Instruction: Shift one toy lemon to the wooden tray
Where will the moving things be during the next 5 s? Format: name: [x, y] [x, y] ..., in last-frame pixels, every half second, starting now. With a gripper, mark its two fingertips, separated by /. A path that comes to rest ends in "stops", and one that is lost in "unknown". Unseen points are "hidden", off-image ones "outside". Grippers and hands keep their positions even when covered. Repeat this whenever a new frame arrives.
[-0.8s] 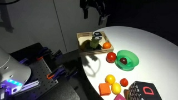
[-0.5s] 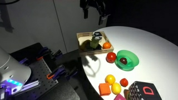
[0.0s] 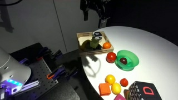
gripper: [99, 27]/[86, 21] [102, 35]/[89, 29] [105, 45]/[93, 38] [108, 55]/[96, 48] [110, 67]/[98, 58] [112, 76]/[100, 66] [115, 78]/[103, 69] [117, 80]/[104, 71] [117, 81]/[105, 73] [117, 82]/[104, 74] [116, 83]/[105, 76]

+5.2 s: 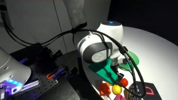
yellow toy lemon: [111, 80] [113, 80] [113, 73] [113, 61] [111, 50] [108, 40] [105, 36] [99, 41] [98, 43] stops
gripper: [115, 82]/[107, 77] [116, 82]/[108, 76] [119, 75]/[111, 70] [118, 62]/[110, 58] [114, 50]/[108, 46] [110, 40]/[105, 37] [108, 35]/[103, 33] [106, 35]/[102, 34] [109, 37]/[102, 34] [111, 38]/[103, 35] [108, 38]/[98, 33]

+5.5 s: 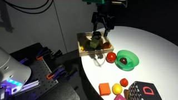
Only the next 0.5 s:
gripper: [105, 36]/[95, 31] [104, 33]/[95, 27]

